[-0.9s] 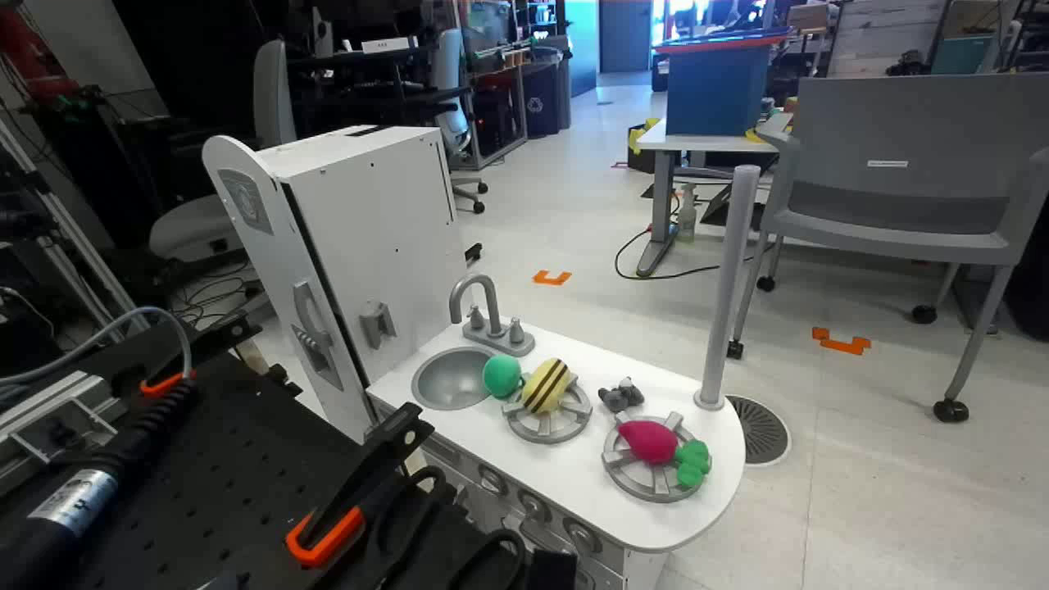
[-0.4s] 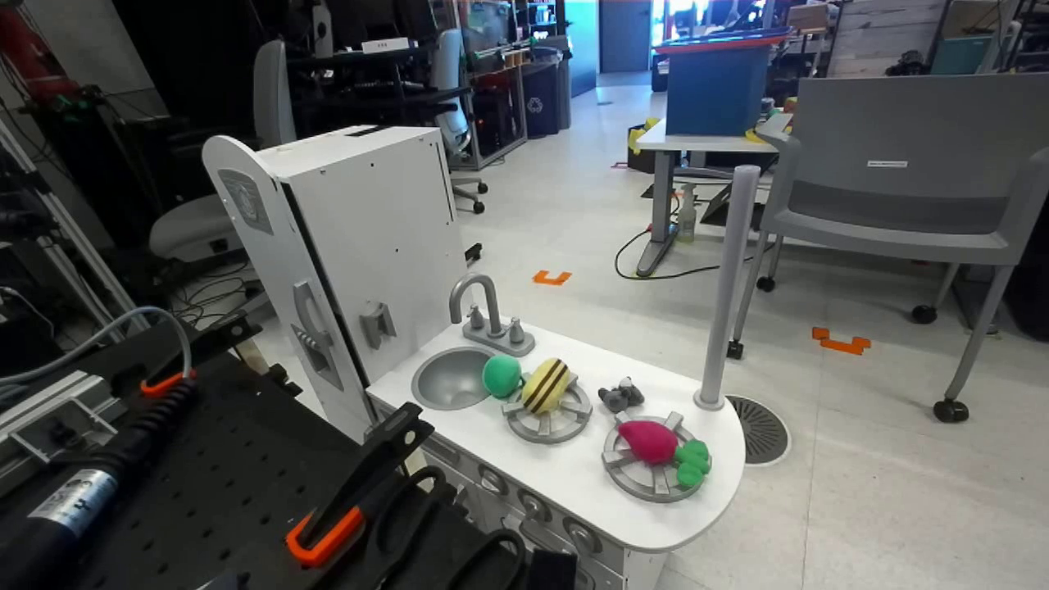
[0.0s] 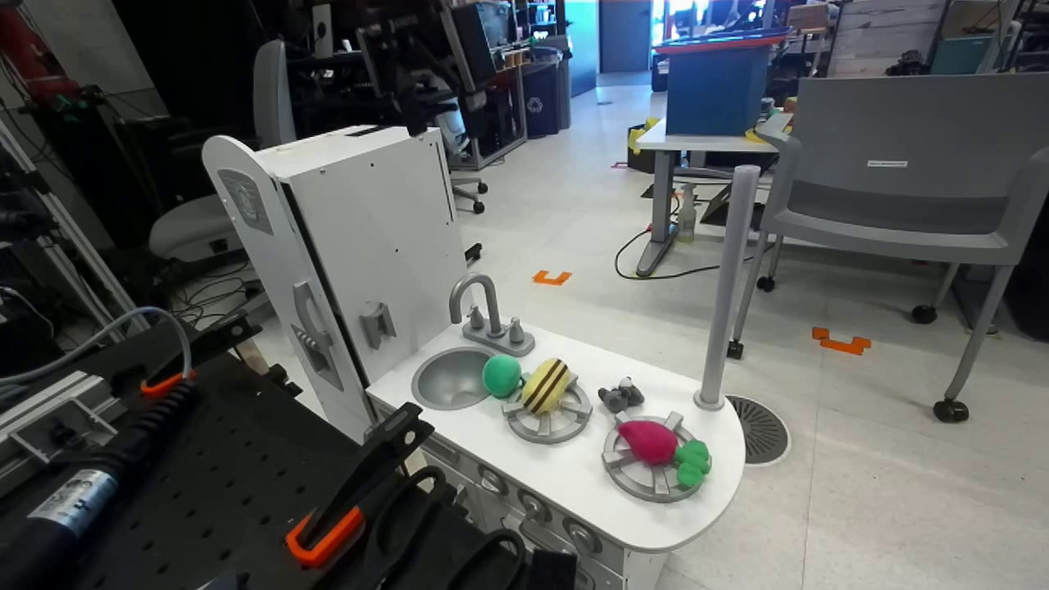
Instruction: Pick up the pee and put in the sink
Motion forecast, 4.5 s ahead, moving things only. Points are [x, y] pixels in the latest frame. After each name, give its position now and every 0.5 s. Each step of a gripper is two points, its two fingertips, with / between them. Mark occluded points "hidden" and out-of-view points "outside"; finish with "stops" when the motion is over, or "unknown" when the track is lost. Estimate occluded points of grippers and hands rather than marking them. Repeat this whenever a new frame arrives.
green plush pea: [502, 375] [502, 375] [502, 375] [502, 375] [503, 373] [483, 369] [462, 375] [455, 381] [456, 387] [458, 390]
gripper: [477, 137]/[424, 136] [510, 264]/[464, 256] [527, 342]/[485, 331] [530, 369]/[490, 360] [523, 375]/[503, 372] [494, 368]/[485, 367] [468, 384]/[458, 382] [469, 378]/[444, 376] [478, 384]/[432, 379] [479, 372]/[427, 365]

